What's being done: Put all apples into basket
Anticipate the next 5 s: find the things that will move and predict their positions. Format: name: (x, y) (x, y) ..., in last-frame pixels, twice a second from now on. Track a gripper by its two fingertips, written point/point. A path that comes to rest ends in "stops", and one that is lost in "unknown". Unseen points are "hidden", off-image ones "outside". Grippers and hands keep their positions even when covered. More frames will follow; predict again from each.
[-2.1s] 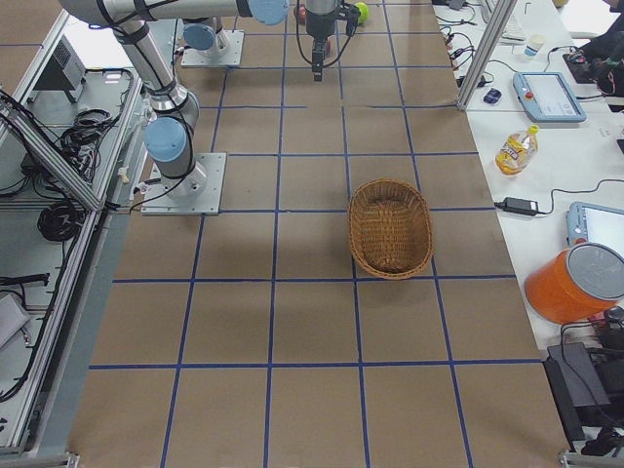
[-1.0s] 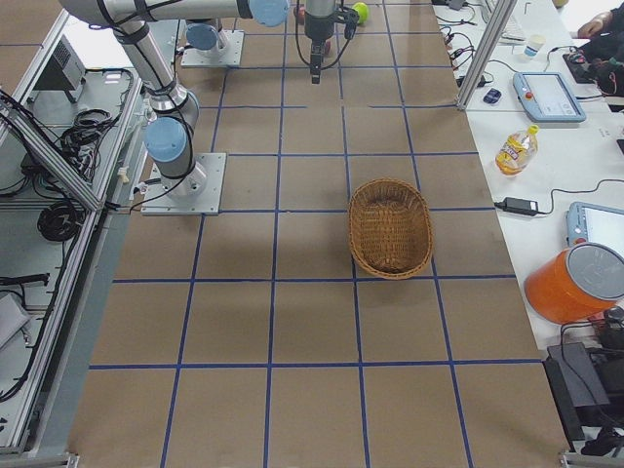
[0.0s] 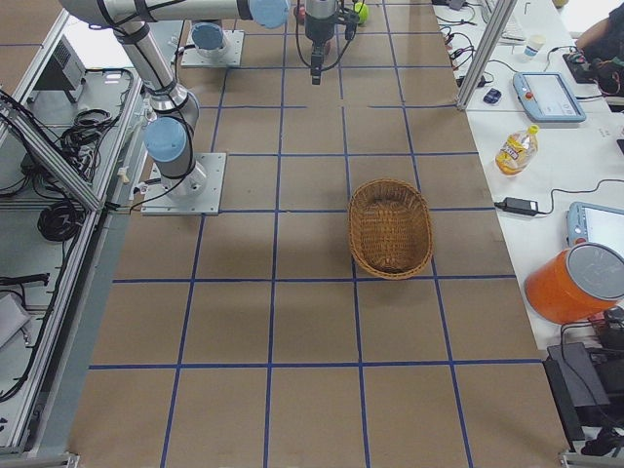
red-yellow apple: (323, 46) (323, 46) (323, 46) hidden (336, 53) (339, 65) (344, 86) (347, 98) stops
robot's left gripper: (329, 23)/(327, 33) (326, 29)/(325, 39) (324, 36)/(325, 47) (324, 40)/(325, 50) (334, 43)/(336, 52) (342, 73)/(346, 83) (347, 89)/(350, 100) (352, 57)/(355, 67) (342, 10)/(338, 21) (321, 2)/(311, 9) outside/(301, 3)
robot's right gripper: (320, 65)/(316, 84) (319, 67)/(316, 86) (321, 70)/(317, 89) (321, 71)/(317, 90) (320, 71)/(316, 91) (320, 72)/(316, 91) (324, 79)/(320, 98) (336, 85)/(332, 104) (347, 77)/(342, 95) stops

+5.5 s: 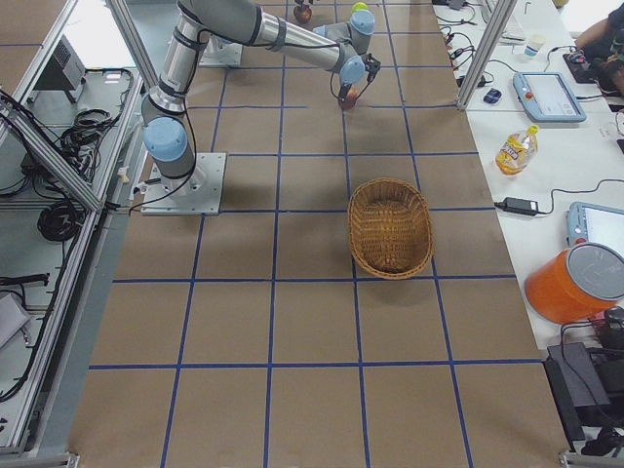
red-yellow apple: (347, 98) (352, 94) (356, 91) (367, 122) (376, 176) (382, 212) (385, 235) (388, 255) stops
dark red apple: (302, 14) (305, 11) (308, 9) (317, 33) (325, 71) (334, 88) (342, 92) (350, 96) hidden hidden hidden
robot's left gripper: (310, 6)/(300, 13) (309, 10)/(301, 17) (313, 7)/(307, 13) (323, 35)/(321, 44) (329, 68)/(331, 79) (342, 85)/(345, 96) (351, 84)/(354, 98) (360, 50)/(361, 62) (369, 8)/(365, 18) (369, 3)/(362, 11) (370, 6)/(361, 15)
robot's right gripper: (348, 86)/(342, 102) (349, 91)/(343, 104) (357, 83)/(350, 95) (370, 104)/(364, 118) (378, 165)/(377, 183) (383, 213)/(384, 233) (386, 238)/(389, 257) (388, 240)/(391, 263) (382, 210)/(386, 235) (371, 128)/(372, 149) (362, 83)/(356, 100)

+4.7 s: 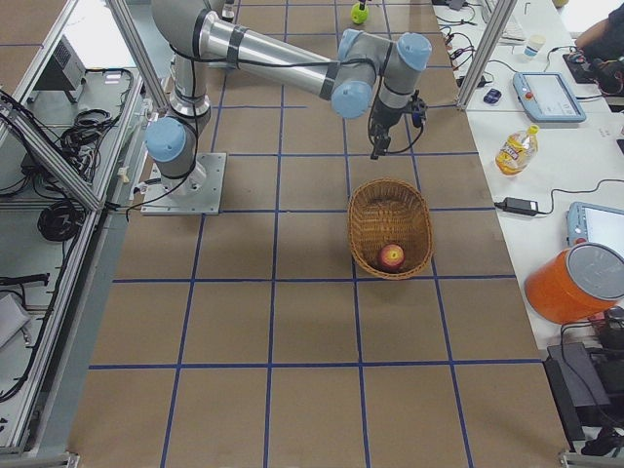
dark red apple: hidden hidden hidden (351, 96) (355, 98) (359, 100) (366, 123) (375, 165) (385, 207) (386, 223) (384, 231)
green apple: (360, 13) (360, 11) (360, 9) (360, 8) hidden hidden hidden hidden (341, 96) stops
robot's left gripper: (370, 4)/(362, 13) (368, 7)/(359, 16) (362, 16)/(354, 22) (360, 12)/(353, 18) (352, 22)/(347, 27) (344, 39)/(343, 44) (347, 69)/(348, 75) (340, 91)/(340, 101) (343, 88)/(343, 101) (352, 60)/(352, 70) (343, 4)/(342, 14)
robot's right gripper: (367, 106)/(365, 126) (361, 78)/(354, 94) (358, 77)/(349, 93) (354, 82)/(346, 97) (353, 90)/(345, 104) (357, 91)/(350, 103) (368, 111)/(362, 126) (373, 160)/(372, 178) (382, 201)/(384, 220) (380, 223)/(384, 243) (376, 215)/(381, 239)

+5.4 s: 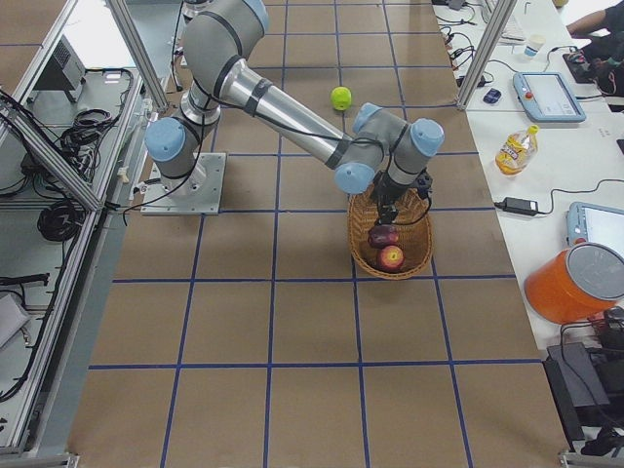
green apple: (341, 97) (341, 97) (341, 97) (341, 97) (341, 97) (343, 96) (346, 95) (349, 93) (356, 126) (364, 164) (371, 199)
robot's right gripper: (371, 181)/(375, 205) (361, 109)/(362, 130) (355, 83)/(354, 101) (352, 79)/(353, 96) (347, 83)/(348, 99) (343, 89)/(343, 105) (343, 95)/(343, 107) (351, 90)/(351, 104) (362, 129)/(364, 145) (370, 181)/(375, 198) (372, 197)/(377, 214)

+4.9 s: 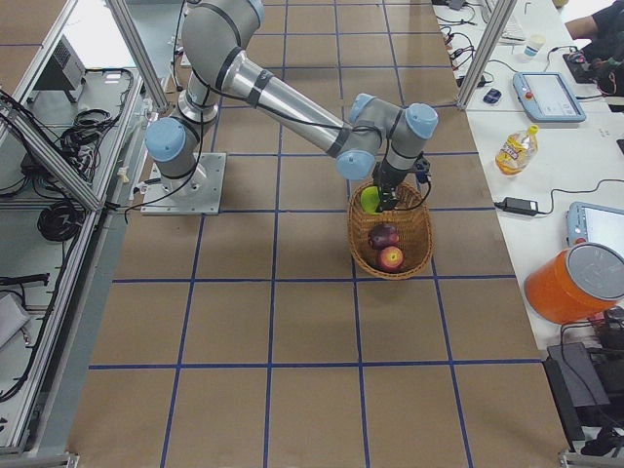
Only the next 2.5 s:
robot's right gripper: (372, 196)/(377, 214) (372, 195)/(378, 216) (370, 177)/(377, 201) (366, 123)/(367, 145) (346, 74)/(344, 93) (328, 65)/(326, 84)

